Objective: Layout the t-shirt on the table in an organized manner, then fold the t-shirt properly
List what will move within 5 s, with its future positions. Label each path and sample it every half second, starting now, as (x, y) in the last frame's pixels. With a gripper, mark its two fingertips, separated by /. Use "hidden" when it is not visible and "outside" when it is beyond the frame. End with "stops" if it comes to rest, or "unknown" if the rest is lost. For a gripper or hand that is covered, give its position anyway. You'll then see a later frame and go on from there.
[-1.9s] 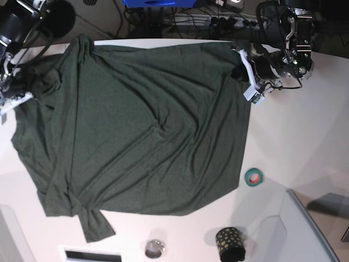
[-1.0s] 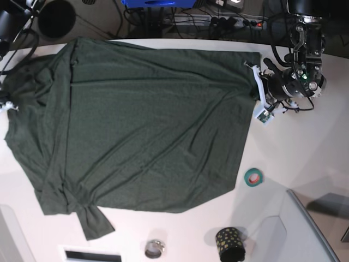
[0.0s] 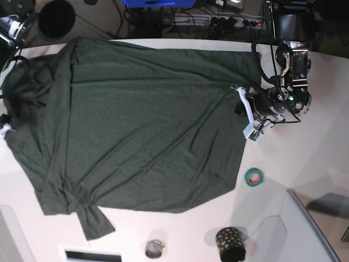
robot's left gripper: (237, 110)/(237, 110) (237, 109)/(237, 109) (236, 104)/(236, 104) (237, 104)/(237, 104) (237, 104)/(237, 104) (239, 104)/(239, 104) (239, 104)/(239, 103) (237, 103)/(237, 103) stops
robot's right gripper: (7, 139)/outside (17, 118)/(4, 115) (15, 115)/(14, 114) (40, 138)/(39, 138) (64, 125)/(49, 129) (25, 122)/(24, 122) (39, 122)/(39, 122) (37, 143)/(36, 143) (35, 142)/(34, 143) (50, 128)/(49, 128) (79, 121)/(61, 129)

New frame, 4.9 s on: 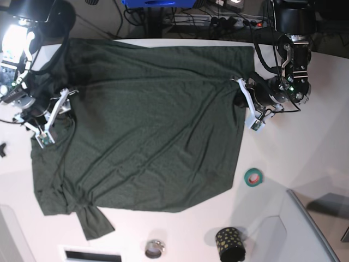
dark green t-shirt: (136, 126) (136, 125) (136, 125) (133, 124) (133, 123) (132, 123) (132, 124) (129, 125) (127, 126) stops
robot's left gripper: (236, 100)/(236, 100) (238, 99)/(238, 99) (238, 99)/(238, 99) (239, 99)/(239, 99) (243, 98)/(243, 98) (242, 97)/(242, 97) (238, 79)/(238, 79) (251, 81)/(251, 81) (253, 82)/(253, 82) (241, 98)/(241, 98) (243, 92)/(243, 92)
robot's right gripper: (76, 120)/(59, 128) (70, 119)/(52, 123) (51, 120)/(49, 121) (9, 119)/(8, 118) (12, 130)/outside (24, 162)/(10, 156) (27, 150)/(15, 143) (11, 148)/(10, 148) (18, 177)/(3, 175) (10, 142)/(10, 142) (9, 113)/(9, 113)

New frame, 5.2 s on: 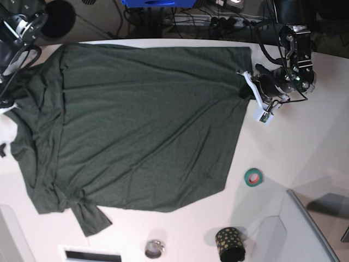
robot's left gripper: (243, 93)/(243, 93) (249, 92)/(249, 92) (287, 63)/(286, 63) (287, 59)/(273, 59) (284, 48)/(271, 49) (277, 52)/(263, 51) (257, 50)/(243, 48) (238, 46)/(223, 43) (260, 51)/(245, 50) (255, 52)/(241, 52) (238, 52)/(238, 52)
robot's right gripper: (3, 107)/(3, 107) outside outside (8, 76)/(3, 60) (16, 83)/(7, 70) (14, 90)/(8, 75) (18, 85)/(16, 79) (17, 78)/(17, 78) (17, 78)/(16, 78) (20, 81)/(20, 80) (20, 80)/(20, 80)

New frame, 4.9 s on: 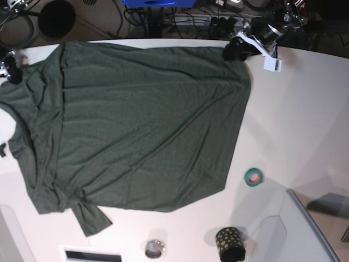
dark green t-shirt: (123, 124) (123, 123) (123, 120) (122, 118) (121, 126) (120, 133) (119, 137) stops
robot's left gripper: (235, 55)/(228, 55) (244, 56)/(243, 56) (249, 56)/(249, 56) (248, 50)/(247, 50) (249, 54)/(248, 54) (247, 77)/(246, 77) (244, 85)/(243, 85) (257, 104)/(243, 101) (288, 97)/(280, 96) (264, 58)/(264, 58) (249, 75)/(241, 73)
robot's right gripper: (20, 81)/(20, 80) (19, 80)/(19, 79) (15, 78)/(14, 78) (7, 75)/(7, 74) (6, 79)/(5, 78) (9, 108)/(9, 107) (20, 116)/(14, 102) outside (23, 119)/(12, 117) (90, 101)/(89, 101) (97, 96)/(97, 96)

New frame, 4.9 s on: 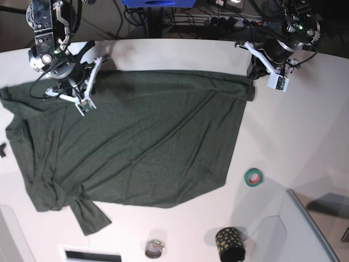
robot's left gripper: (249, 75)/(248, 74) (237, 75)/(230, 76) (247, 77)/(241, 80) (242, 75)/(240, 76) (240, 83)/(238, 84) (240, 97)/(238, 98) (229, 109)/(226, 110) (254, 104)/(251, 105) (303, 78)/(300, 79) (300, 66)/(297, 67) (298, 65)/(295, 66)
robot's right gripper: (100, 95)/(100, 96) (75, 98)/(75, 98) (68, 97)/(68, 98) (68, 97)/(67, 97) (68, 97)/(67, 97) (66, 95)/(66, 96) (67, 96)/(66, 96) (59, 103)/(59, 103) (75, 91)/(67, 96) (142, 87)/(135, 95) (140, 68)/(124, 85)

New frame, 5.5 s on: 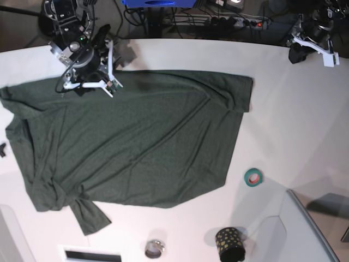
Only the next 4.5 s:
dark green t-shirt: (119, 137) (119, 137) (119, 137) (119, 137) (119, 137) (119, 137) (115, 135) (109, 133) stops
robot's left gripper: (295, 60)/(292, 61) (294, 60)/(292, 61) (294, 63)/(292, 64) (293, 61)/(291, 62) (292, 62)/(290, 63) (268, 96)/(264, 96) (245, 105)/(242, 106) (250, 105)/(247, 105) (196, 108)/(193, 108) (207, 102)/(204, 102)
robot's right gripper: (117, 73)/(101, 88) (116, 78)/(100, 93) (106, 86)/(94, 96) (102, 91)/(99, 94) (44, 115)/(44, 115) (31, 112)/(30, 112) (15, 109)/(14, 109) (10, 108)/(10, 108) (3, 123)/(2, 123) (3, 120)/(3, 120)

